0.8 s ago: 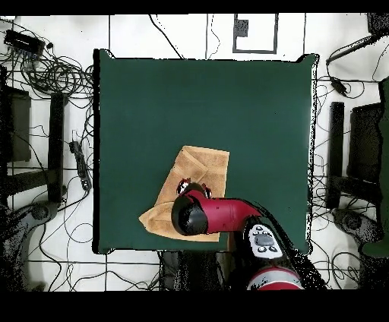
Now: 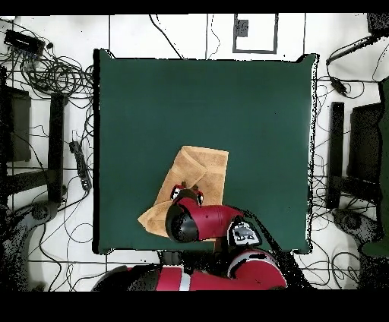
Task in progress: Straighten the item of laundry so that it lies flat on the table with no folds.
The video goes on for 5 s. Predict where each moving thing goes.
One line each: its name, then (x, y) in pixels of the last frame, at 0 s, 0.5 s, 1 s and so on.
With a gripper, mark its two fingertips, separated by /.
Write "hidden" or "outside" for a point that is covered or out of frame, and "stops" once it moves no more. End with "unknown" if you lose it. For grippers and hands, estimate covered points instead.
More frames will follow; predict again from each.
gripper: (186, 184)/(194, 187) (189, 185)/(190, 185) (186, 184)/(196, 187) (190, 184)/(200, 187) (195, 175)/(206, 178) (185, 169)/(196, 172) (179, 162)/(190, 164) (192, 163)/(204, 164) (200, 168)/(211, 166) (176, 168)/(186, 164) (169, 167)/(179, 162)

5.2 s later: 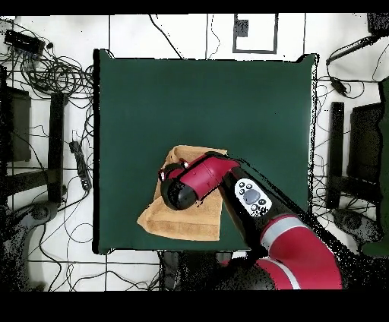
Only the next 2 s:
orange towel: (186, 195) (179, 193) (174, 192) stops
gripper: (168, 166)/(178, 162) (162, 167)/(173, 163) (130, 169)/(142, 167) (117, 174)/(129, 175) (128, 171)/(140, 173)

